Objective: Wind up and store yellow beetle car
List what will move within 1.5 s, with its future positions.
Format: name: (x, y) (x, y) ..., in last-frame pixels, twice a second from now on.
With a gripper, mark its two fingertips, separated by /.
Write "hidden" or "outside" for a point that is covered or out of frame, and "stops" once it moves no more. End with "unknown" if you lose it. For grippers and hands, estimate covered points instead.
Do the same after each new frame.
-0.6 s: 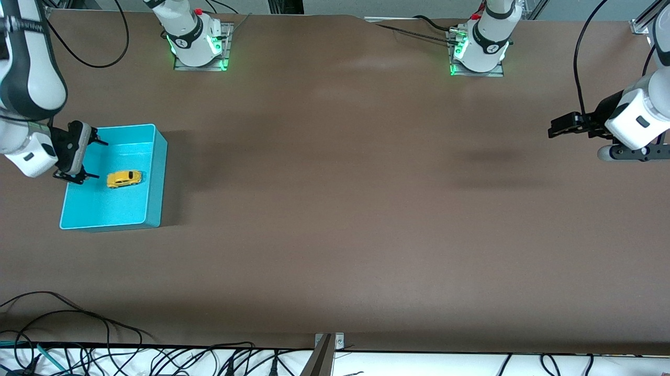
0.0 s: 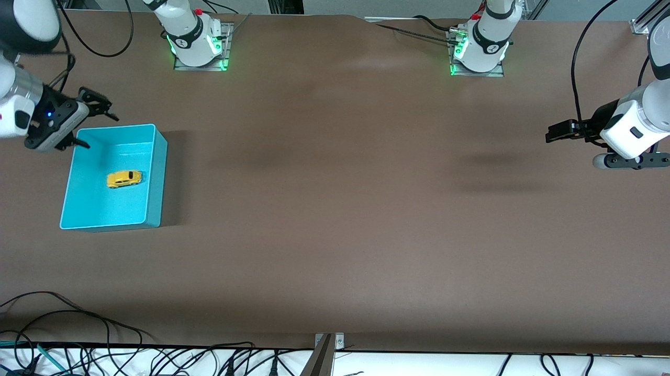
robot's right gripper: (89, 144)/(116, 119) (106, 119)/(142, 105) (114, 131)/(154, 125) (102, 136)/(144, 131)

